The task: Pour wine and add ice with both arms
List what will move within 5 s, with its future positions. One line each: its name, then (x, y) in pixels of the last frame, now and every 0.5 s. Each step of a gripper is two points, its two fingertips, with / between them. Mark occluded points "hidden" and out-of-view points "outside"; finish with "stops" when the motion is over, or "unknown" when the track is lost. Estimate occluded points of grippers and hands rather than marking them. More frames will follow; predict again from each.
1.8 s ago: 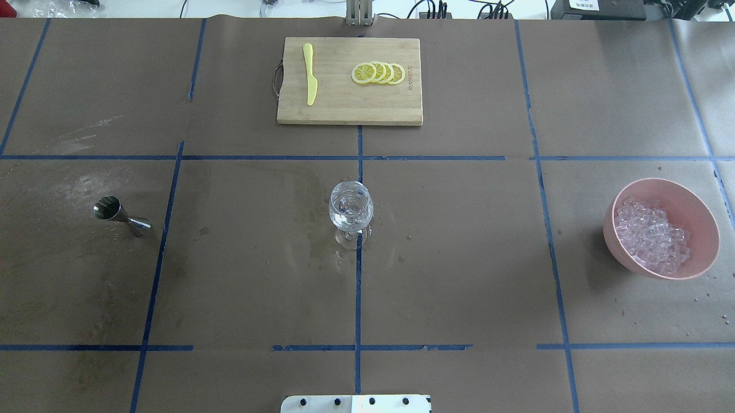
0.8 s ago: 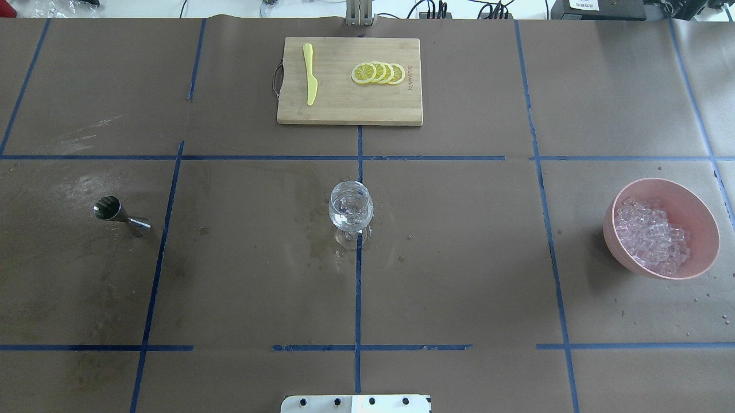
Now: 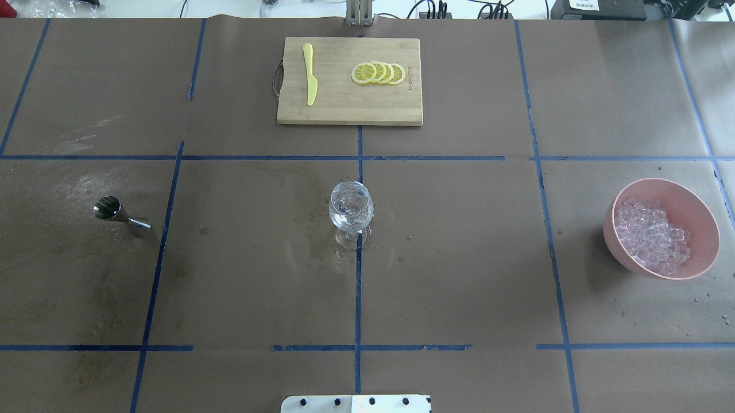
robot's left gripper: outside outside outside/(35, 187) (29, 225)/(74, 229) (60, 283)/(106, 278) (74, 268)/(117, 263) (77, 249)/(121, 245) (91, 247)/(135, 244) (104, 239)/(149, 238) (108, 235)/(151, 235) (104, 231)/(147, 231)
robot's right gripper: outside outside outside (734, 133)/outside (729, 132)/outside (728, 130)/outside (727, 128)/outside stops

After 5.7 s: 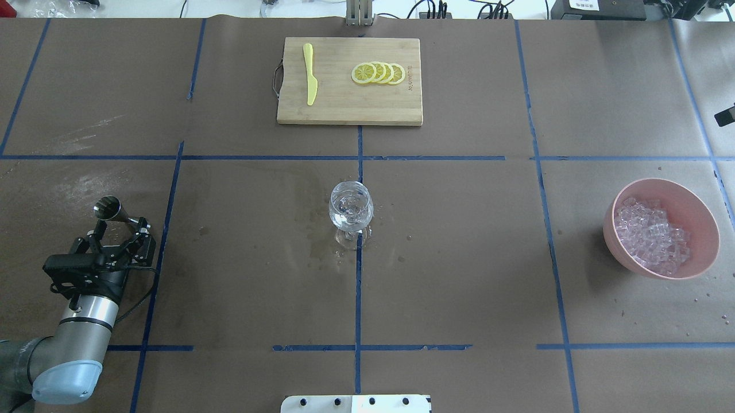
steel jigger: (121, 216) (121, 216) (121, 216) (121, 215) (123, 208) (149, 191) (196, 175) (245, 168) (267, 170) (281, 187) (293, 192)
robot's left gripper: (110, 220)/(147, 218) (111, 217)/(145, 216) (114, 214)/(143, 213) (119, 212)/(138, 211) (126, 206)/(137, 206) (159, 187)/(169, 189) (200, 167)/(211, 169) (257, 164)/(268, 168) (268, 167)/(279, 173) (282, 188)/(291, 196) (294, 191)/(301, 201)

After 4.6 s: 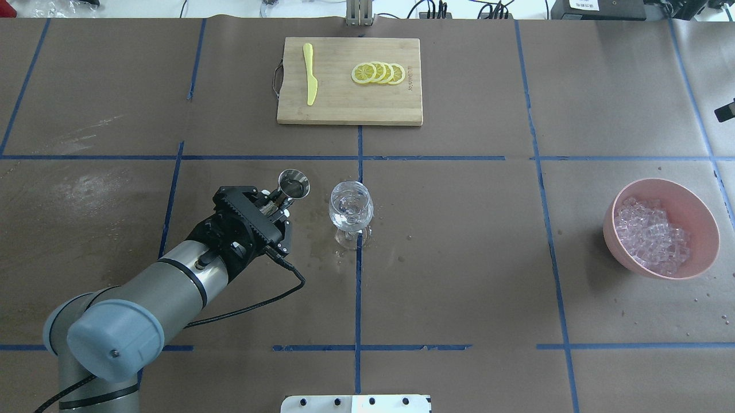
steel jigger: (285, 193) (297, 191) (303, 189) (306, 188) (307, 188) (307, 189) (306, 188) (302, 183) (285, 169) (268, 164) (245, 166)
robot's left gripper: (285, 191)/(293, 200) (297, 189)/(305, 199) (296, 185)/(302, 195) (299, 182)/(303, 193) (300, 181)/(303, 193) (303, 180)/(303, 191) (305, 179)/(304, 191) (302, 172)/(301, 183) (279, 161)/(285, 172) (262, 165)/(271, 173) (243, 173)/(255, 178)

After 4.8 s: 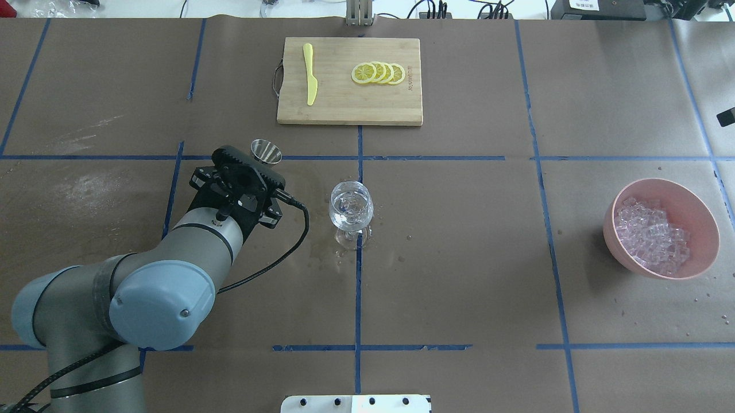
steel jigger: (255, 163) (232, 170) (211, 180) (145, 195) (109, 207) (99, 219) (89, 221) (83, 225) (86, 234) (90, 239) (94, 243)
robot's left gripper: (251, 169)/(262, 176) (232, 179)/(244, 182) (204, 189)/(216, 191) (151, 196)/(162, 197) (109, 209)/(120, 211) (114, 224)/(124, 225) (98, 219)/(108, 220) (90, 222)/(100, 222) (94, 230)/(104, 231) (98, 237)/(109, 237) (102, 239)/(112, 240)

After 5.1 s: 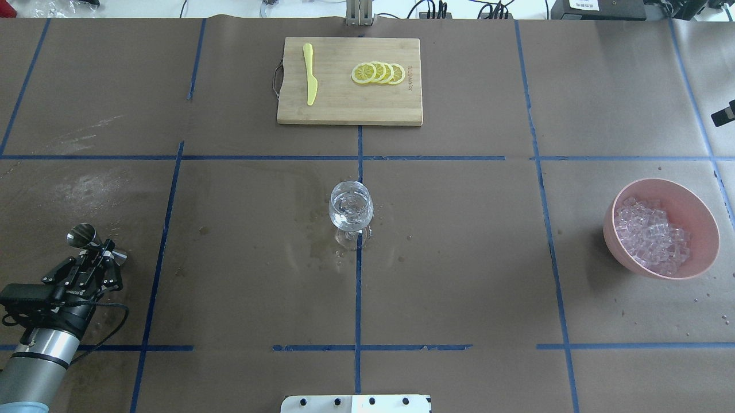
robot's left gripper: (102, 240)/(112, 240) (100, 242)/(117, 242) (94, 246)/(124, 248) (86, 257)/(131, 263) (86, 265)/(131, 273) (82, 284)/(126, 295) (55, 294)/(98, 310) (12, 277)/(54, 300) outside/(6, 269) outside outside
robot's right gripper: (722, 120)/outside (722, 120)/outside (722, 120)/outside (722, 120)/outside (722, 120)/outside (722, 120)/outside (722, 119)/outside (722, 119)/outside (721, 120)/outside (705, 123)/outside (668, 165)/(714, 161)

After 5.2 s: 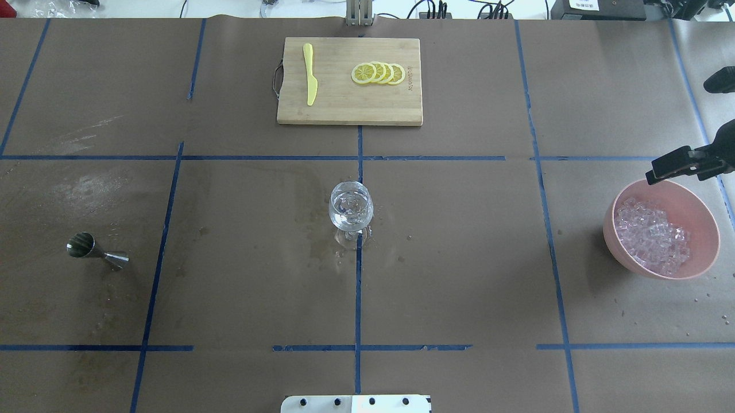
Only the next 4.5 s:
clear ice cube: (639, 231) (639, 231) (639, 231) (639, 231) (639, 227) (640, 206) (641, 186) (622, 167) (500, 162) (360, 204)
robot's right gripper: (657, 178)/(704, 174) (644, 213)/(691, 211) (652, 231)/(697, 231) (651, 232)/(692, 232) (643, 233)/(681, 232) (647, 235)/(674, 234) (655, 225)/(666, 225) (634, 169)/(645, 171) (496, 168)/(507, 173) (367, 219)/(380, 226)

